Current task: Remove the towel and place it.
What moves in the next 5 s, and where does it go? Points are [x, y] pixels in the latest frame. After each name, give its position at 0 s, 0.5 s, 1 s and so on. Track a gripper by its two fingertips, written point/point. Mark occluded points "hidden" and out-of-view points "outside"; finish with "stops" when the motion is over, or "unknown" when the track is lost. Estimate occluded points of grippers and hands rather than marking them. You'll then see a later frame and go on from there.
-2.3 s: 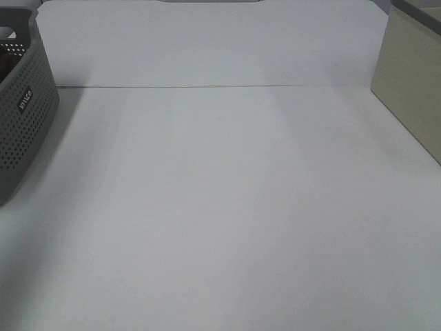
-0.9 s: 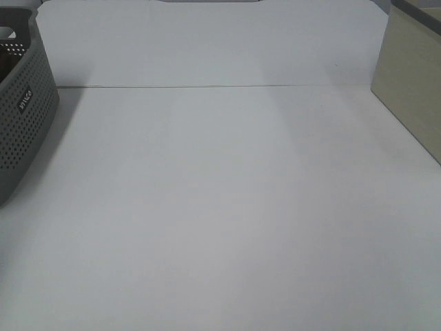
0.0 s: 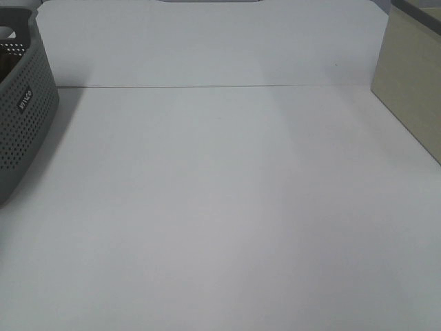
brown towel: [6, 66] [6, 66] [6, 66] [6, 66] [5, 66] [5, 66] [5, 62] [14, 43] [49, 42] [85, 45] [95, 44]
right gripper: outside outside outside outside outside outside outside outside [412, 117]/[429, 79] [308, 56]/[333, 20] [201, 61]/[219, 31]

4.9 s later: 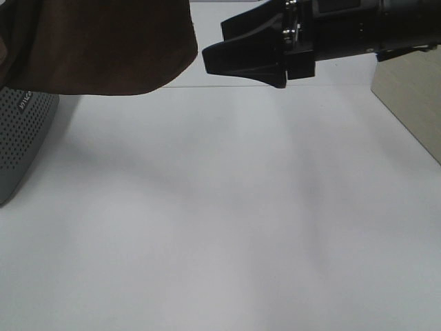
brown towel: [95, 44] [94, 46] [93, 48] [99, 48] [117, 39] [175, 44] [269, 72] [239, 72] [220, 63] [210, 56] [199, 49]
right gripper: [204, 61]/[222, 30] [183, 63]/[199, 40] [162, 65]/[177, 50] [164, 59]/[168, 54] outside outside outside outside outside outside outside

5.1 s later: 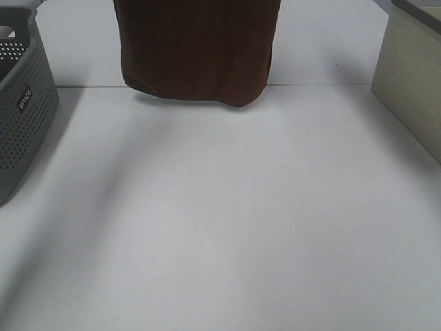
brown towel: [197, 48] [222, 49] [231, 52] [241, 57] [235, 57] [220, 64] [208, 81] [217, 140] [217, 214] [226, 241] [228, 239]
right gripper: outside outside outside outside outside outside [364, 10]/[369, 12] [389, 105]/[394, 109] [416, 226]/[420, 231] [419, 290]/[424, 295] outside

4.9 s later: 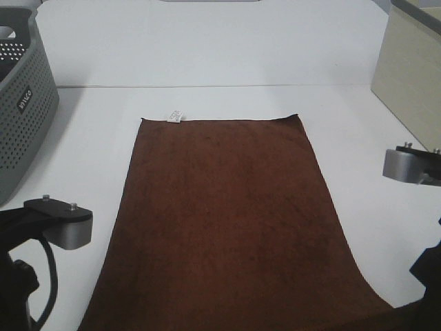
left gripper: outside outside outside outside outside [159, 280]/[99, 258] [145, 226]/[87, 211] [123, 145]/[69, 140] [129, 129]/[80, 128] [142, 130]/[98, 130] [155, 131]/[116, 132]
right gripper: outside outside outside outside outside [359, 226]/[413, 214] [359, 179]/[412, 172] [360, 110]/[411, 108] [337, 106]/[383, 107] [310, 118]/[348, 122] [289, 126]/[322, 130]

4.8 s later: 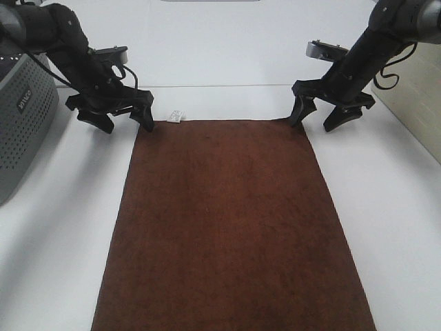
brown towel: [228, 237] [228, 237] [228, 237] [228, 237] [228, 232] [229, 220] [229, 207] [229, 204] [229, 211] stops
left gripper: [150, 130]/[109, 132] [163, 132]/[127, 133] [177, 134]/[144, 134] [165, 138]/[159, 137] [162, 124]/[158, 122] [162, 95]/[159, 94] [163, 67]/[160, 67] [163, 65]/[159, 65] [165, 82]/[162, 82] [168, 95]/[165, 95] [169, 98]/[165, 98]
right gripper: [293, 125]/[327, 130] [284, 127]/[315, 131] [275, 130]/[302, 131] [286, 135]/[291, 134] [286, 122]/[290, 121] [286, 94]/[289, 93] [286, 62]/[290, 61] [286, 62]/[290, 61] [283, 79]/[286, 78] [281, 87]/[285, 87] [282, 84]/[286, 84]

